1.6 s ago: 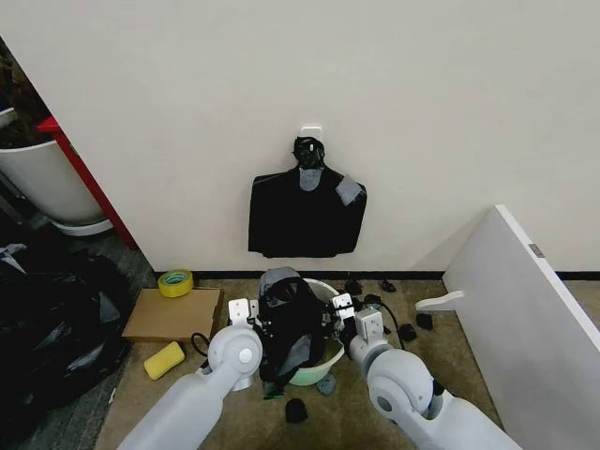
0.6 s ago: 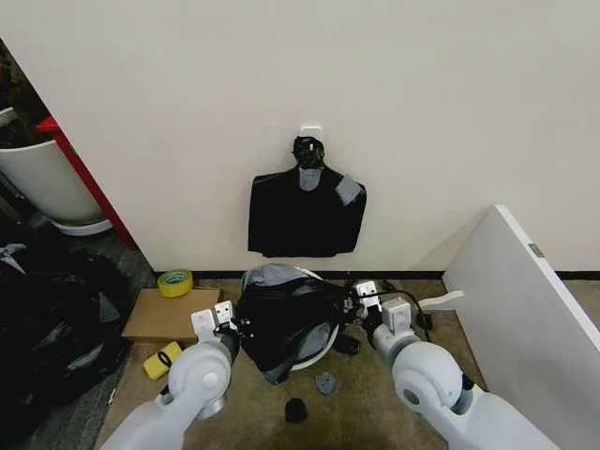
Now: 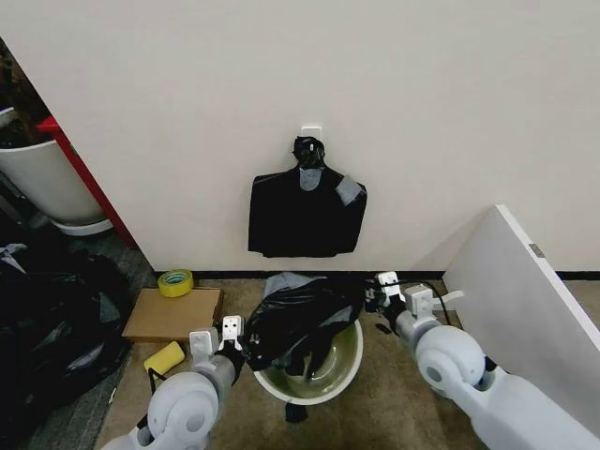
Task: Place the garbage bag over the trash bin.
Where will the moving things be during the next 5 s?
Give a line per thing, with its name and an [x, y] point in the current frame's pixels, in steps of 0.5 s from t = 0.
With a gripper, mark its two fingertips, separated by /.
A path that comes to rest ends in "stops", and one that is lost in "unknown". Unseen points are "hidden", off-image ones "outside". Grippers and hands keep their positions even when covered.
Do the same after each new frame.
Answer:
round pale trash bin: [307, 350] [300, 345] [294, 340] [292, 333] [290, 332] [289, 333] [293, 339] [296, 340] [296, 340] [293, 329] [291, 317]
robot's left gripper: [260, 331]/[260, 331] [256, 328]/[256, 328] [247, 326]/[247, 326] [249, 323]/[249, 323] [243, 322]/[244, 322] [242, 324]/[242, 324] [250, 328]/[251, 328] [253, 327]/[253, 327] [253, 329]/[253, 329] [252, 323]/[252, 323] [250, 313]/[250, 313]
robot's right gripper: [361, 281]/[361, 281] [366, 305]/[366, 305] [368, 322]/[368, 322] [351, 330]/[348, 331] [392, 309]/[372, 309] [375, 299]/[344, 325] [336, 312]/[310, 348] [333, 328]/[324, 343] [326, 337]/[326, 338] [323, 377]/[323, 377] [315, 395]/[315, 395]

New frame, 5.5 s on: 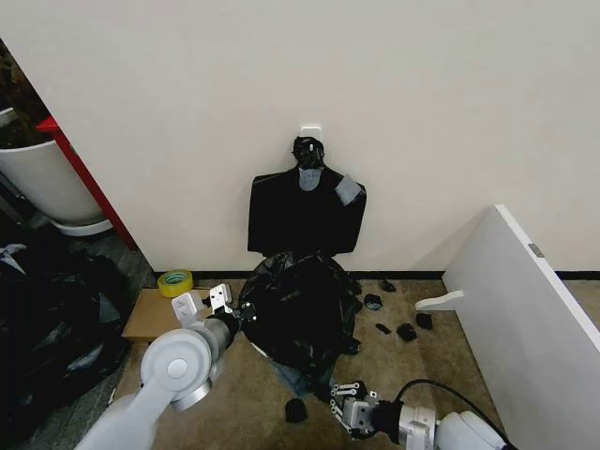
black garbage bag: [300, 322] [301, 318] [292, 305] [293, 311] [307, 318] [325, 323] [330, 327] [332, 327] [330, 329] [332, 331] [333, 335]
round pale trash bin: [296, 312] [299, 312] [290, 301] [292, 309] [307, 318] [325, 324] [330, 328] [332, 327] [330, 329] [332, 331] [333, 335]
robot's left gripper: [254, 303]/[254, 303] [256, 306]/[256, 306] [250, 299]/[250, 299] [251, 310]/[251, 310] [259, 297]/[259, 297] [281, 302]/[281, 302] [284, 304]/[284, 304] stops
robot's right gripper: [308, 392]/[308, 392] [321, 376]/[321, 376] [323, 379]/[319, 397] [323, 360]/[308, 395] [332, 316]/[328, 318] [342, 320]/[341, 320] [325, 321]/[325, 321] [318, 315]/[317, 315] [322, 319]/[321, 320] [323, 313]/[323, 313] [320, 312]/[320, 312]

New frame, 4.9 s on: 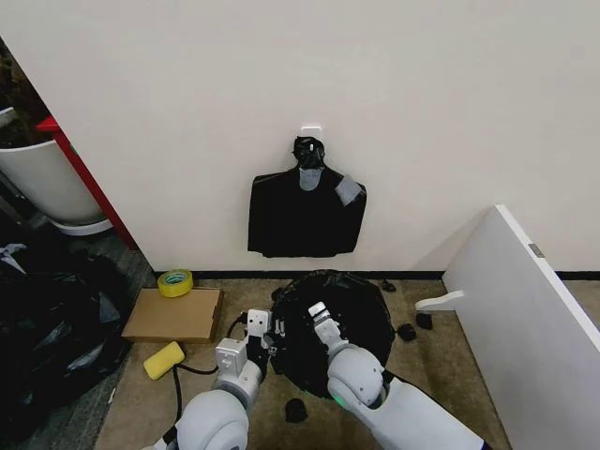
black garbage bag: [333, 334] [332, 337] [324, 333] [323, 335] stops
round pale trash bin: [333, 334] [332, 337] [324, 333] [323, 332] [322, 331] [321, 330] [321, 329] [322, 328] [324, 329] [324, 331] [322, 335]
robot's left gripper: [283, 308]/[283, 308] [282, 310]/[282, 310] [277, 310]/[277, 310] [263, 302]/[263, 302] [271, 301]/[271, 301] [276, 301]/[276, 301] [276, 300]/[276, 300] [277, 298]/[277, 298] [278, 298]/[278, 298] [282, 298]/[282, 298] [282, 303]/[282, 303]
robot's right gripper: [318, 310]/[318, 310] [316, 312]/[315, 312] [307, 314]/[301, 317] [311, 293]/[285, 309] [352, 249]/[331, 252] [365, 271]/[347, 272] [361, 279]/[348, 281] [350, 284]/[347, 284] [348, 276]/[348, 276] [351, 275]/[351, 275] [356, 270]/[350, 272]

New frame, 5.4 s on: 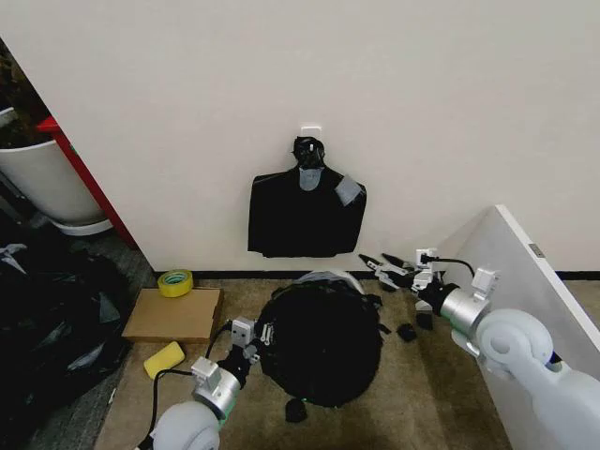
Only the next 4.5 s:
black garbage bag: [320, 340] [311, 345] [302, 350] [303, 348] [308, 342] stops
round pale trash bin: [321, 337] [312, 345] [303, 352] [303, 350] [307, 343] stops
robot's left gripper: [277, 307]/[278, 307] [262, 324]/[262, 324] [260, 345]/[260, 345] [256, 346]/[259, 345] [249, 329]/[268, 322] [249, 327]/[278, 317] [228, 295]/[267, 299] [188, 292]/[237, 295] [182, 306]/[232, 308] [188, 310]/[238, 314]
robot's right gripper: [381, 255]/[363, 256] [404, 250]/[369, 259] [431, 259]/[387, 263] [428, 265]/[384, 269] [428, 265]/[384, 270] [431, 266]/[387, 270] [449, 291]/[404, 290] [452, 302]/[404, 302] [448, 304]/[398, 306] [446, 302]/[395, 305]

